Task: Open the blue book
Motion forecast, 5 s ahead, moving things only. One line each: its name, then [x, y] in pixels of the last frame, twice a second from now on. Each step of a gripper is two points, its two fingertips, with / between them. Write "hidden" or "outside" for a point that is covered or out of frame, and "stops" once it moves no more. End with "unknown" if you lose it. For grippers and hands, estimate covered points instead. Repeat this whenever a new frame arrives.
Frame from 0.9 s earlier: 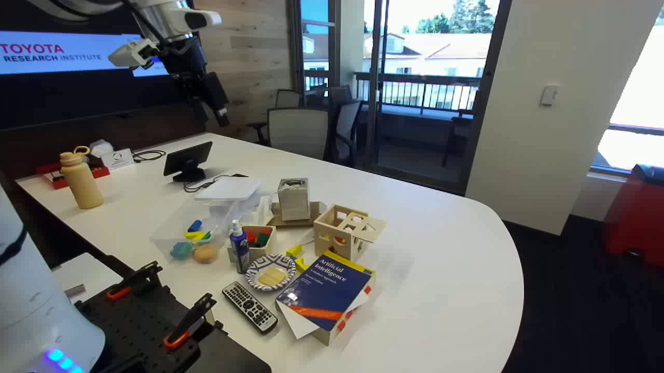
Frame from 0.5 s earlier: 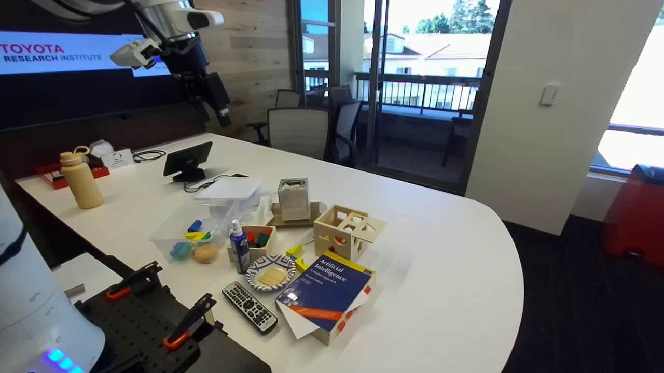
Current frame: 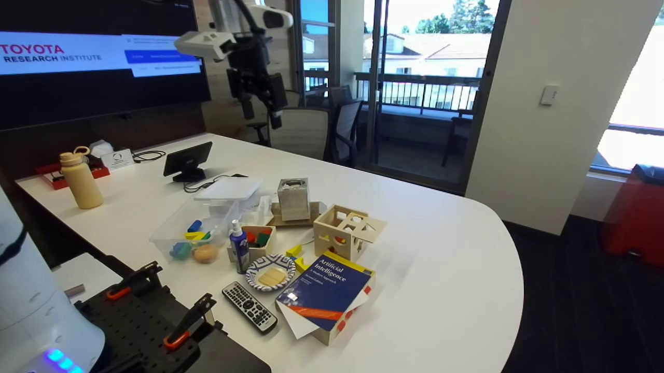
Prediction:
white paper sheet: [321, 301] [321, 301] [321, 301] [321, 301] [321, 301] [321, 301] [321, 301] [320, 300] [319, 296] [317, 291] [315, 286]
gripper: [279, 127]/[253, 119] [333, 163]/[304, 146] [373, 222]/[345, 198] [379, 273]/[357, 243] [367, 304]/[351, 272] [358, 315]/[344, 283] [350, 320]/[337, 288] [345, 312]/[332, 280] [343, 309]/[331, 277] [340, 298]/[328, 267] [337, 286]/[324, 255]

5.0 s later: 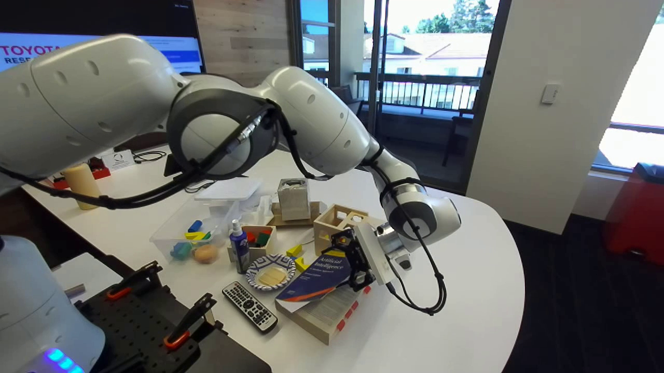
blue book: [324, 291] [321, 289] [317, 286] [312, 282] stops
white paper sheet: [315, 286] [309, 279] [298, 274] [287, 270] [283, 267] stops
gripper: [337, 286]/[324, 255] [324, 269]/[309, 239] [288, 265]/[274, 235] [258, 268]/[240, 242] [251, 258]/[229, 237] [256, 248]/[232, 229] [282, 241]/[255, 230] [291, 243]/[264, 236] [292, 241]/[266, 234] [281, 246]/[256, 236] [268, 249]/[244, 235]

